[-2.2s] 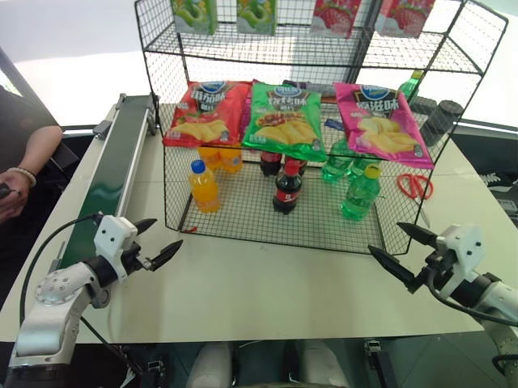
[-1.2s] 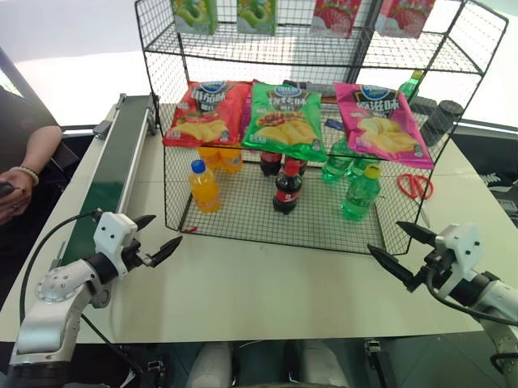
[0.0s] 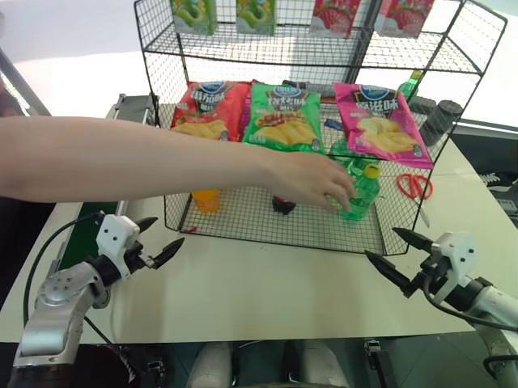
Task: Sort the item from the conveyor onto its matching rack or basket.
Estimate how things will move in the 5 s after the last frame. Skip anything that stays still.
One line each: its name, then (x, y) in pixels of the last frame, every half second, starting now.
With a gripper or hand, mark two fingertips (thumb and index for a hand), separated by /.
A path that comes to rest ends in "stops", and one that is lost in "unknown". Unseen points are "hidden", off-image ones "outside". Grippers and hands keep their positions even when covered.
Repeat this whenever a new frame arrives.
green soda bottle with yellow cap: (361, 193) (361, 193) (311, 187) (223, 165) (46, 70) (117, 76) (118, 87) (111, 99) (104, 114) (96, 130) (88, 146)
left gripper: (159, 217)/(185, 238) (162, 217)/(189, 237) (166, 218)/(192, 238) (168, 219)/(195, 240) (160, 220)/(188, 239) (113, 214)/(149, 222) (67, 212)/(110, 207) (63, 213)/(107, 206) (63, 215)/(106, 208) stops
right gripper: (364, 250)/(392, 228) (366, 254)/(394, 232) (363, 253)/(390, 231) (357, 250)/(383, 229) (348, 244)/(374, 222) (333, 238)/(355, 213) (325, 239)/(345, 213) (312, 247)/(332, 218) (293, 259)/(311, 227) (277, 275)/(292, 237) (262, 290)/(274, 247)
human hand on the right: (337, 211)/(350, 210) (370, 208)/(385, 203) (315, 182)/(330, 171) (211, 137)/(226, 125) (30, 44)/(42, 33) (104, 59)/(113, 51) (81, 68)/(97, 48) outside outside outside outside
human hand on the left: outside outside outside (54, 198)/(61, 201) (44, 205)/(52, 208) (31, 204)/(42, 217) (23, 200)/(31, 217) (6, 193)/(16, 208) outside outside outside

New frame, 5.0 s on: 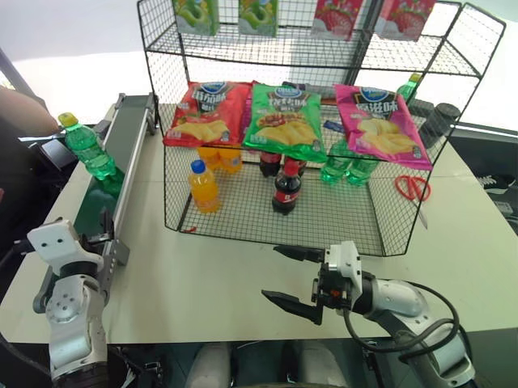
green soda bottle with yellow cap: (87, 147) (77, 169) (67, 193) (60, 212) (78, 188) (208, 210) (275, 224) (284, 226) (314, 218) (355, 202) (357, 194)
left gripper: (61, 217)/(105, 209) (60, 217)/(103, 208) (58, 219)/(98, 210) (57, 221)/(90, 215) (68, 204)/(106, 196) (199, 213)/(219, 232) (266, 220)/(279, 251) (272, 219)/(287, 254) (264, 211)/(282, 247) (254, 207)/(275, 238) (255, 205)/(276, 237)
right gripper: (261, 291)/(273, 248) (260, 290)/(272, 249) (257, 290)/(269, 248) (254, 290)/(267, 248) (259, 288)/(270, 245) (262, 257)/(276, 218) (264, 239)/(284, 207) (266, 234)/(292, 208) (297, 220)/(326, 204) (340, 194)/(372, 193) (345, 187)/(378, 188)
human hand on the left: outside outside outside outside outside (26, 220)/(36, 231) (29, 220)/(39, 231) (31, 217)/(36, 227) (18, 208)/(17, 221) (2, 201)/(1, 220) (2, 200)/(1, 219)

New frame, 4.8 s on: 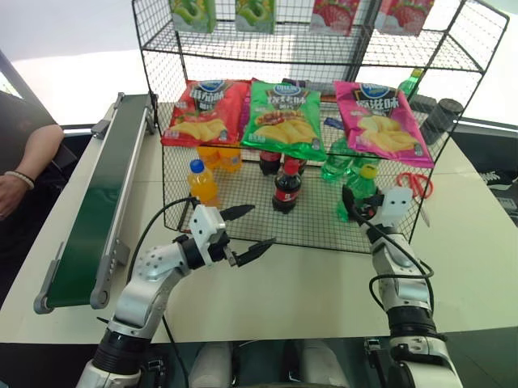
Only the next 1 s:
left gripper: (255, 206)/(276, 238) (256, 203)/(277, 237) (232, 204)/(252, 234)
right gripper: (344, 185)/(375, 187) (347, 190)/(382, 189) (336, 222)/(369, 206)

